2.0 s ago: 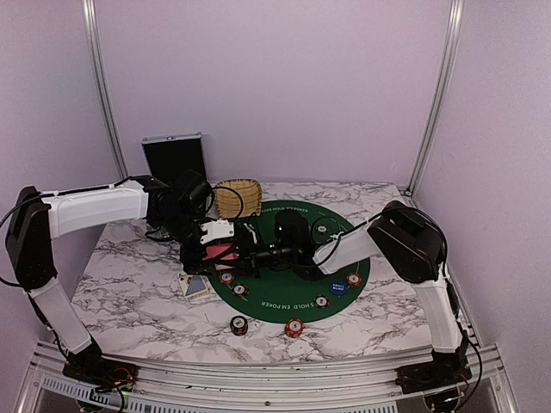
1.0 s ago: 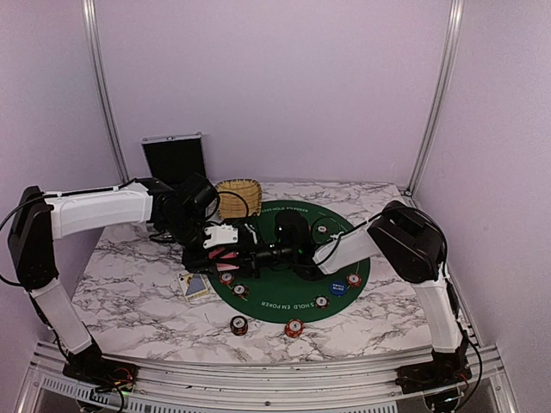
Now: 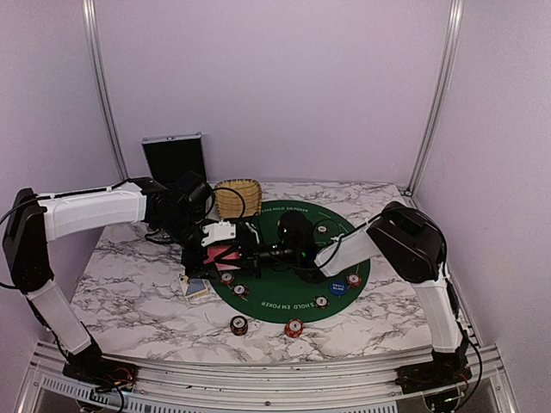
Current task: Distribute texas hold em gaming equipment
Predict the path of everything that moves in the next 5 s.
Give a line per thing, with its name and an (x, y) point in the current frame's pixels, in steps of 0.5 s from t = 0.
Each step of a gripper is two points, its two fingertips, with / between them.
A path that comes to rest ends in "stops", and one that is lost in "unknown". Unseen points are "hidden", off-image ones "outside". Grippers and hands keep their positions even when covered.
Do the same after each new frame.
robot's right gripper: (217, 260)/(218, 263) (217, 260)/(218, 264) (218, 259)/(220, 267) (218, 260)/(219, 263) (218, 261)/(218, 265) (217, 261)/(220, 267) (217, 259)/(223, 272) (220, 260)/(227, 270) (225, 257)/(232, 267) (217, 256)/(226, 269) (217, 259)/(224, 269)

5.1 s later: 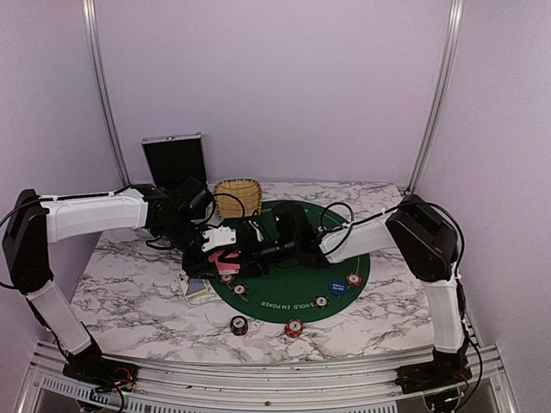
red-backed card deck: (224, 262) (223, 261) (223, 261) (222, 260) (220, 260) (217, 261) (206, 259) (199, 257) (199, 257) (202, 257) (205, 256)
red-backed playing card: (224, 262) (224, 260) (224, 259) (224, 258) (223, 257) (224, 257) (244, 243) (241, 234) (223, 240) (224, 245) (225, 250)
robot's left gripper: (217, 258)/(218, 279) (216, 257)/(217, 278) (214, 256)/(216, 277) (213, 256)/(214, 276) (212, 255)/(214, 276) (209, 257)/(211, 278) (197, 255)/(200, 276) (190, 254)/(194, 274) stops
robot's right gripper: (221, 259)/(228, 268) (226, 257)/(234, 265) (231, 259)/(236, 264) (233, 258)/(236, 261) (235, 259)/(236, 260) (237, 257)/(237, 257) (263, 242)/(263, 242) (256, 235)/(256, 235) (233, 246)/(233, 246) (235, 252)/(241, 257) (242, 246)/(258, 256)

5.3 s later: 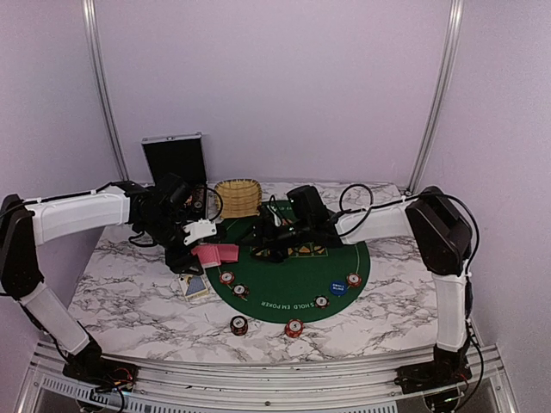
red-backed playing card: (207, 254) (212, 253) (214, 254) (215, 255) (215, 256) (216, 257) (220, 258) (227, 259) (234, 257) (242, 256) (261, 240)
robot's right gripper: (236, 243)/(250, 256) (225, 243)/(236, 258) (218, 254)/(229, 268) (209, 254)/(219, 269) (202, 257)/(213, 273) (213, 258)/(222, 269) (220, 257)/(227, 265) (227, 257)/(233, 265) (237, 255)/(239, 257) (251, 245)/(251, 245) (269, 229)/(269, 229)

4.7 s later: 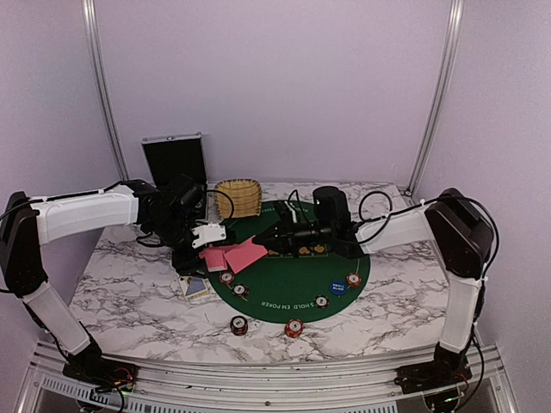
red-backed playing card: (245, 255) (272, 229) (293, 212) (302, 210) (304, 214) (304, 215) (304, 215) (304, 215) (304, 215) hidden (304, 215)
robot's right gripper: (254, 241)/(254, 241) (286, 215)/(286, 215) (301, 205)/(301, 205) (311, 201)/(311, 201) (312, 204)/(318, 212) (322, 197)/(339, 208) (280, 217)/(299, 229) (246, 250)/(262, 263) (231, 248)/(244, 264) (216, 248)/(229, 264) (204, 249)/(216, 267)

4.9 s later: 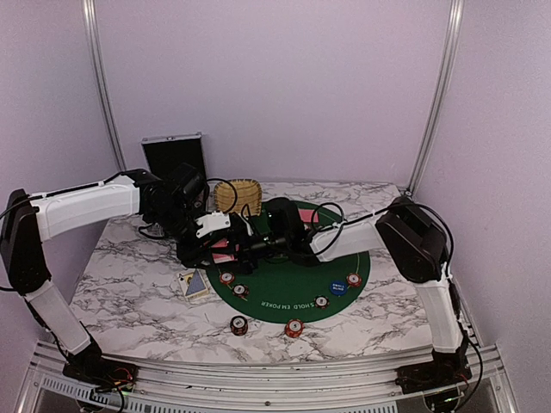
red-backed playing card: (220, 249) (220, 249) (222, 250) (227, 249) (230, 248) (244, 248) (276, 260) (302, 277) (307, 287) stops
robot's right gripper: (206, 250)/(218, 266) (205, 250)/(217, 267) (215, 248)/(226, 263) (224, 246)/(233, 258) (233, 246)/(236, 250) (247, 242)/(247, 243) (278, 246)/(278, 246) (306, 274)/(306, 274) (309, 277)/(315, 280) (314, 272)/(326, 275) (290, 250)/(311, 256)

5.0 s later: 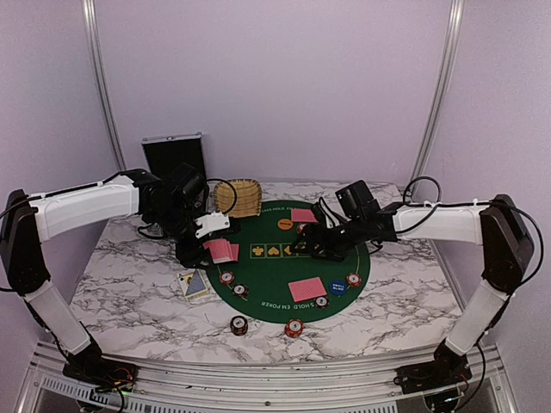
red-backed playing card: (219, 249) (219, 249) (219, 249) (219, 248) (220, 247) (220, 247) (221, 247) (222, 247) (225, 247) (227, 274) (228, 291)
robot's right gripper: (290, 250)/(311, 256) (249, 247)/(267, 261) (238, 245)/(252, 261) (228, 247)/(241, 265) (210, 246)/(222, 265) (204, 250)/(215, 268) (213, 248)/(223, 263) (218, 247)/(225, 256) (226, 245)/(230, 250) (236, 249)/(238, 252) (243, 251)/(244, 253)

